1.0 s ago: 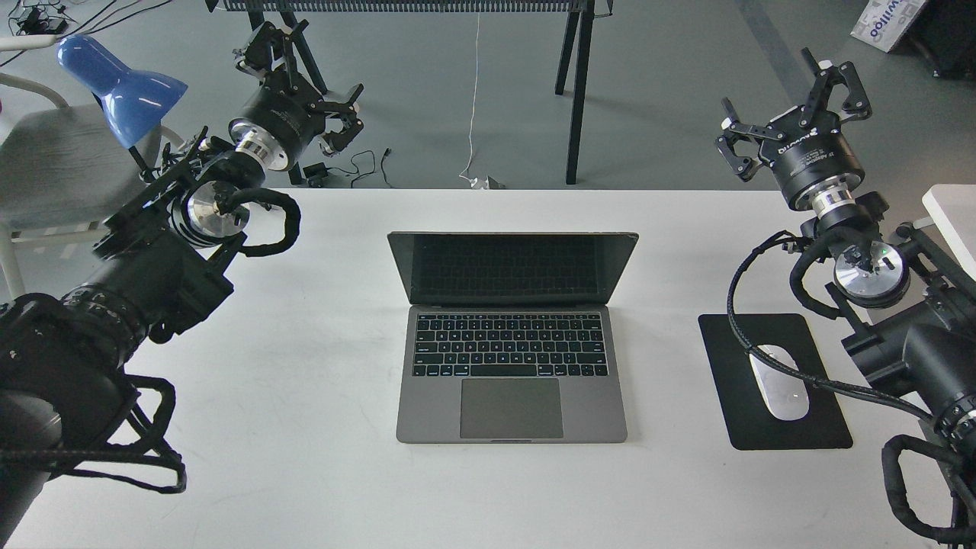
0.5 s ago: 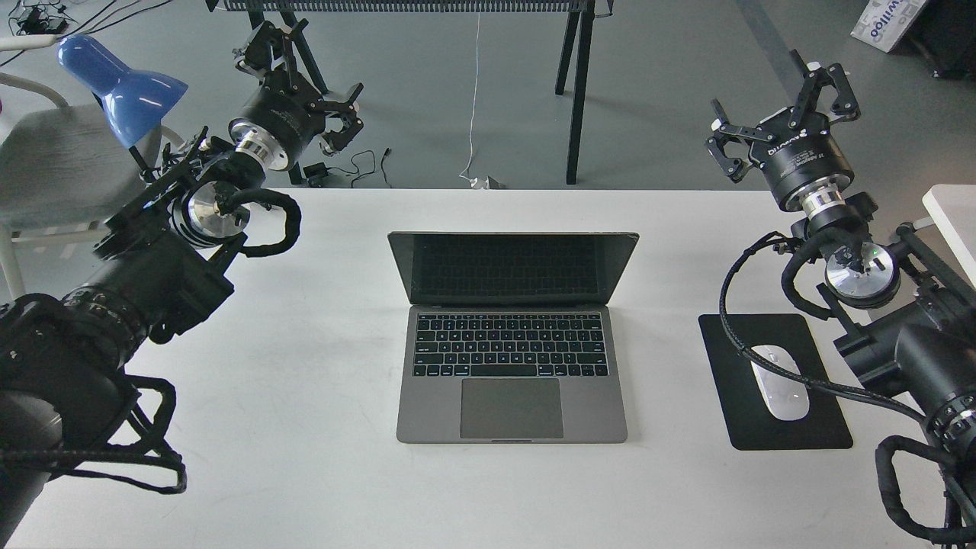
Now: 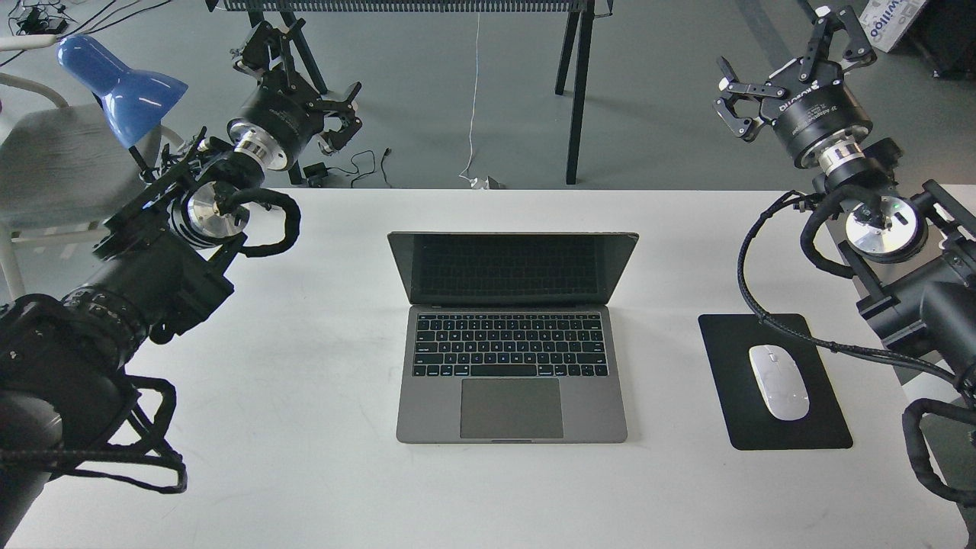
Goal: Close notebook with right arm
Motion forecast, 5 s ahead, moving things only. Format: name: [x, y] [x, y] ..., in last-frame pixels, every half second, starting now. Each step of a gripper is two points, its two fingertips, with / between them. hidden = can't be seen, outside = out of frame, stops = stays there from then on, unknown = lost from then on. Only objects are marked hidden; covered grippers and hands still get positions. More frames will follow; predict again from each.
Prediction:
grey laptop: [512, 337] [512, 337] [512, 337] [512, 361] [512, 372] stops
robot's right gripper: [802, 5]/[726, 60] [640, 18]/[615, 92] [553, 100]/[552, 169] [563, 171]/[567, 236] [568, 239]/[574, 301] [575, 303]/[585, 361] [562, 313]/[574, 368] [561, 315]/[574, 371] [568, 301]/[578, 357] [681, 61]/[645, 133] outside/[756, 33]

